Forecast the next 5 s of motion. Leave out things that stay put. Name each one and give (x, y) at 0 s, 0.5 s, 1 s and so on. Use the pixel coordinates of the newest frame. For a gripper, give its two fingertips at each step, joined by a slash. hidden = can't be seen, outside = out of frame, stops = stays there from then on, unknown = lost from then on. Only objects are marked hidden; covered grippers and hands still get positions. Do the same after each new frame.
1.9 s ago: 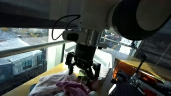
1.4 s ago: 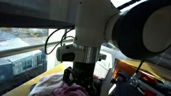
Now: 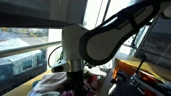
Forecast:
magenta cloth: (77, 92) (75, 85) (85, 54) (100, 19) (109, 11) (105, 25) (96, 47) (92, 61) (92, 61) (92, 61) hidden
off-white towel: (55, 94) (66, 93) (77, 73) (90, 47) (100, 29) (100, 39) hidden hidden hidden hidden hidden
gripper: outside (79, 93)/(80, 94) (86, 63)/(87, 63) (100, 19)/(101, 19) (112, 8)/(112, 8) (104, 25)/(105, 26) (100, 32)/(102, 33) (93, 31)/(101, 36) (74, 51)/(85, 60) (61, 66)/(73, 75) (60, 85)/(70, 93)

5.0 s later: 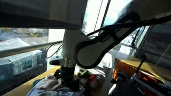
pale pink cloth: (54, 83) (54, 83) (56, 65) (58, 45) (59, 27) hidden hidden hidden (105, 7) (100, 23) (92, 44)
lavender checkered garment: (57, 91) (56, 91) (57, 83) (59, 74) (62, 65) (75, 49) (88, 34) (95, 29) (96, 35) (96, 45) (95, 55)
gripper: (60, 85)/(70, 93) (62, 88)/(67, 92) (63, 84)/(63, 84) (63, 67)/(63, 67) (68, 28)/(68, 28) outside outside outside (106, 5)/(106, 5) (103, 27)/(103, 27) (95, 38)/(97, 40)

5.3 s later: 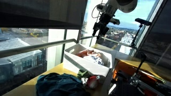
plush radish: (89, 79) (89, 79) (89, 79) (89, 80) (89, 82) (89, 83) (90, 81) (88, 75) (86, 66) (83, 58) (91, 37)
gripper: (93, 36)/(97, 39) (84, 46)/(93, 53) (83, 69)/(93, 76) (84, 80)/(96, 87) (85, 85)/(98, 91) (85, 83)/(97, 89) (88, 78)/(100, 83) (91, 79)/(97, 82) (90, 81)/(92, 82) (85, 57)/(87, 58) (93, 35)/(94, 36)

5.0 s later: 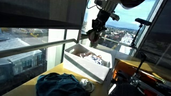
plush radish: (91, 37) (89, 48) (88, 54) (88, 57) (88, 57) (88, 57) (88, 57) (88, 57) hidden hidden (88, 57)
dark teal garment: (60, 86) (60, 86) (60, 86) (60, 86) (60, 86) (60, 86) (60, 86) (60, 86) (61, 86) (62, 85) (67, 74)
rolled white sock: (87, 85) (87, 85) (87, 85) (87, 85) (87, 85) (87, 85) hidden hidden hidden (89, 90) (87, 91)
gripper: (93, 35)/(94, 36) (92, 36)/(96, 40) (89, 39)/(97, 45) (84, 57)/(95, 65) (84, 76)/(95, 84) (84, 89)/outside (84, 92)/outside (88, 95)/outside outside (82, 77)/(82, 77) (85, 42)/(85, 42)

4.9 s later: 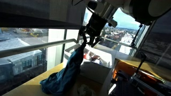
dark teal garment: (65, 75) (79, 64) (88, 48) (97, 32) (98, 39) (95, 49) (92, 55) stops
rolled white sock: (86, 91) (90, 92) (92, 92) (93, 92) stops
gripper: (84, 45)/(84, 45) (92, 30)/(92, 30) (99, 5)/(99, 5) outside (106, 7)/(106, 7) (102, 29)/(102, 29) (101, 31)/(105, 34) (95, 44)/(105, 52) (91, 74)/(106, 85) (90, 86)/(104, 95) (86, 89)/outside

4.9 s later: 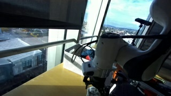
rolled white sock: (93, 92) (93, 92) (89, 92) (84, 91) (80, 77) (81, 52) (90, 44) (91, 55) stops
gripper: (87, 88)/outside (84, 89)/outside (82, 89)/(90, 95) (82, 88)/(83, 90) (75, 81)/(76, 82) (77, 44)/(77, 45) (89, 41)/(89, 41) (90, 60)/(90, 61) (89, 63)/(90, 65) (84, 55)/(88, 60) (74, 47)/(81, 55)

